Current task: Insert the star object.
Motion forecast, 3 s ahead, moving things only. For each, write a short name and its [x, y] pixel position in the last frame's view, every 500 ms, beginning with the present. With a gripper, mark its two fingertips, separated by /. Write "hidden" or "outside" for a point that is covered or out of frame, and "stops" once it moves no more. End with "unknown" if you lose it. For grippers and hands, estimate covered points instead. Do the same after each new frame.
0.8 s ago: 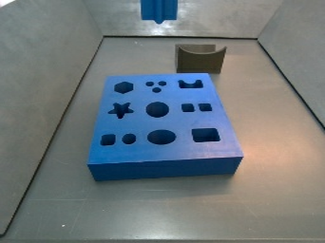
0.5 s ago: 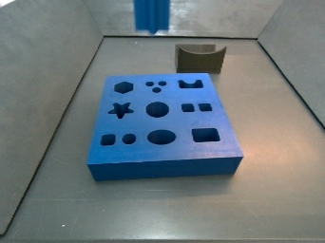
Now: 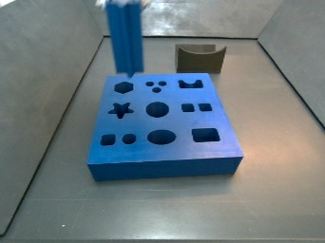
blue star peg: [126, 37] [107, 62] [103, 81] [114, 86] [117, 90] [115, 100] [113, 106]
blue block with shaped holes: [163, 127] [163, 127] [163, 127] [163, 127] [164, 128] [161, 129] [155, 130]
gripper: [139, 25]/[113, 26] [114, 55]/[91, 56] [112, 71]/[89, 73] [125, 75]/[102, 77] [132, 76]/[109, 77] [126, 91]/[104, 91] [124, 98]/[104, 97]

